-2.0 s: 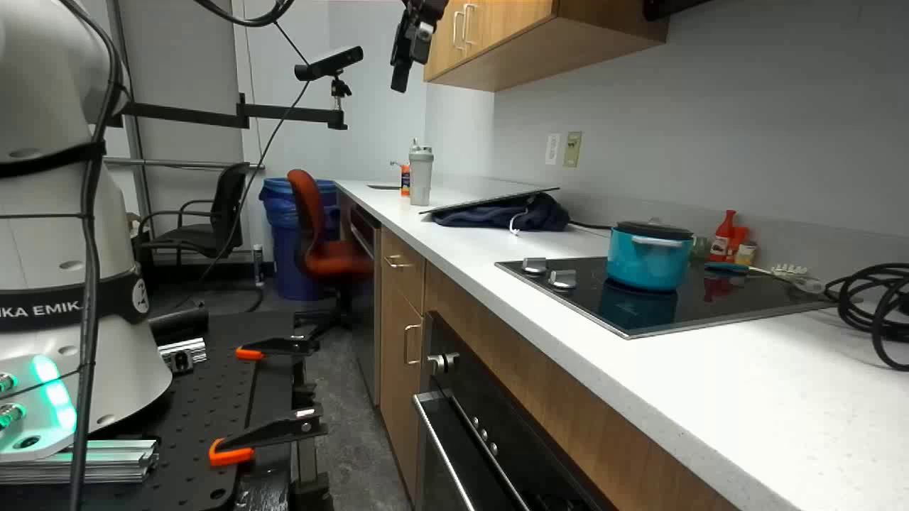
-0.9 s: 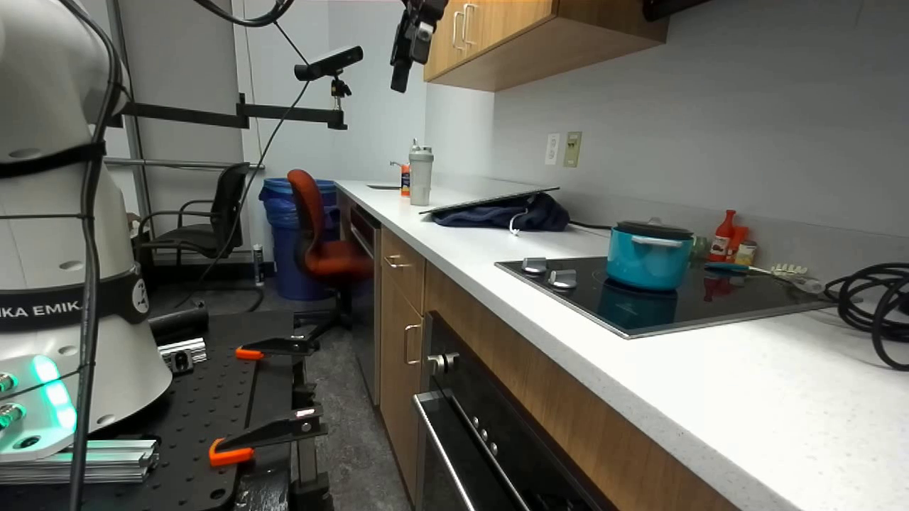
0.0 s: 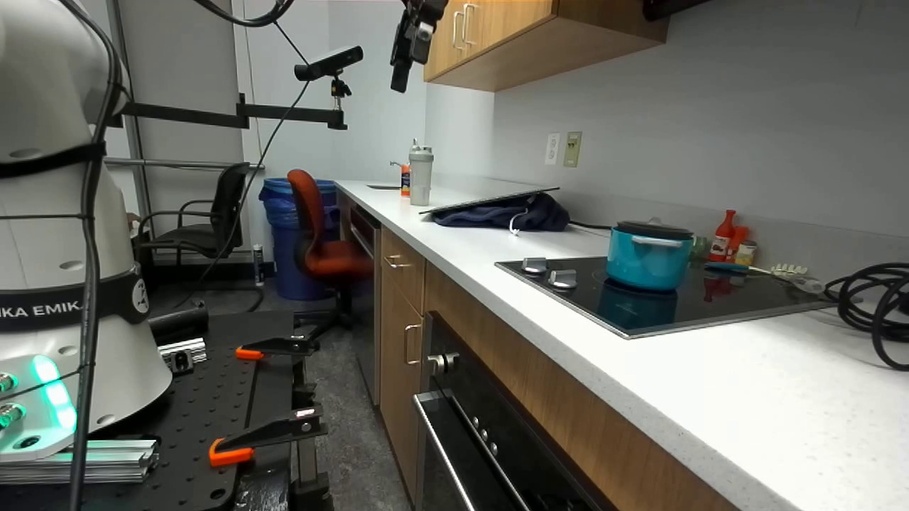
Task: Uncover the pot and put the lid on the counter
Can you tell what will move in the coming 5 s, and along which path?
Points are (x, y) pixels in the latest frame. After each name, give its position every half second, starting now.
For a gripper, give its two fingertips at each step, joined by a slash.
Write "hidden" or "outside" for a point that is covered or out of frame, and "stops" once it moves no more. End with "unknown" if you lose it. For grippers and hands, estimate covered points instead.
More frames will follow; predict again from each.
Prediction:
gripper: (420, 61)/(401, 89) (418, 69)/(399, 96) (405, 96)/(387, 119) (412, 134)/(397, 148) (435, 174)/(428, 181) (466, 166)/(461, 176) (475, 162)/(469, 173) (480, 164)/(471, 178) (534, 157)/(508, 180) (580, 155)/(546, 174) (612, 171)/(574, 184)

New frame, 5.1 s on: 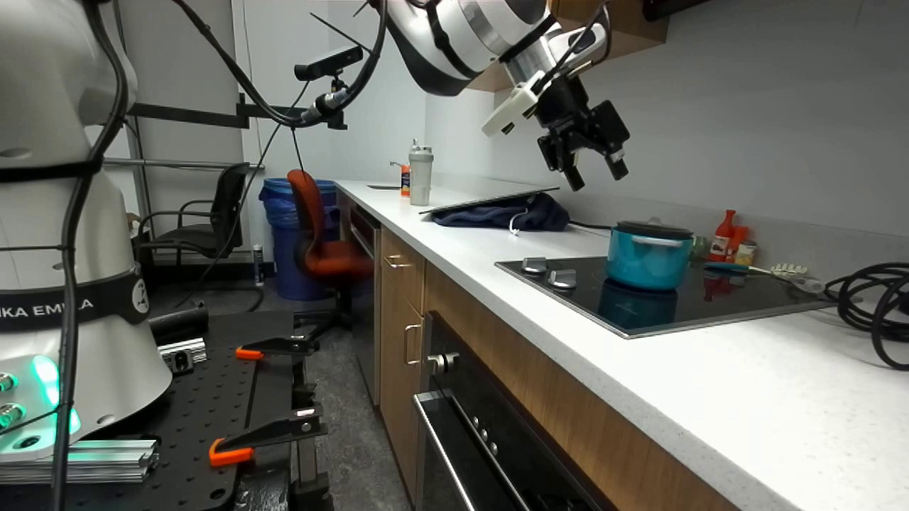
dark pot lid: (653, 229) (653, 229) (653, 229) (652, 228) (650, 228) (648, 227) (616, 223) (577, 220) (543, 226) (511, 234) (499, 239)
gripper: (620, 176)/(580, 188) (651, 199)/(608, 207) (673, 211)/(628, 216) (676, 217)/(645, 219) (667, 220)/(660, 220) (660, 220)/(653, 220) (622, 215)/(616, 216) (586, 214)/(581, 215) (537, 216)/(532, 216) (508, 229)/(503, 229) (503, 235)/(489, 235)

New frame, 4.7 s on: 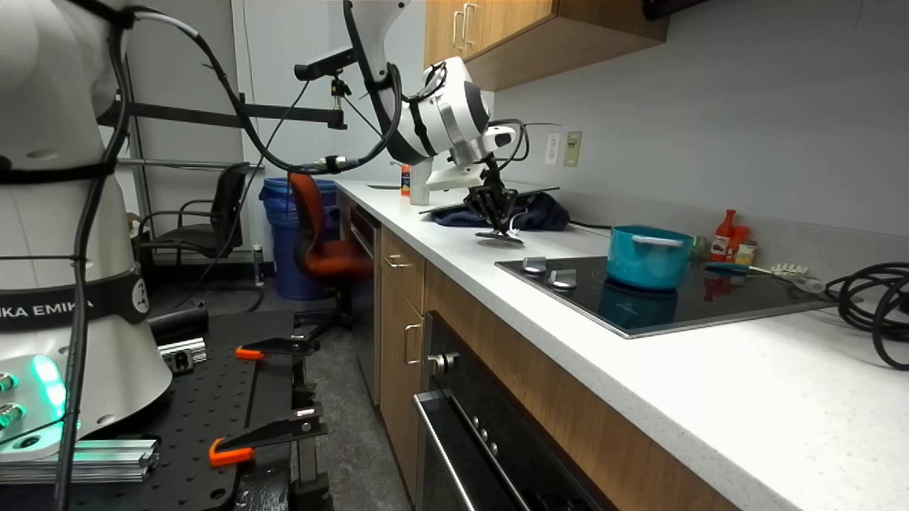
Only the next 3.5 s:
gripper: (504, 231)/(500, 231) (507, 235)/(486, 235) (540, 222)/(506, 224) (581, 209)/(546, 213) (602, 190)/(568, 199) (610, 163)/(577, 176) stops

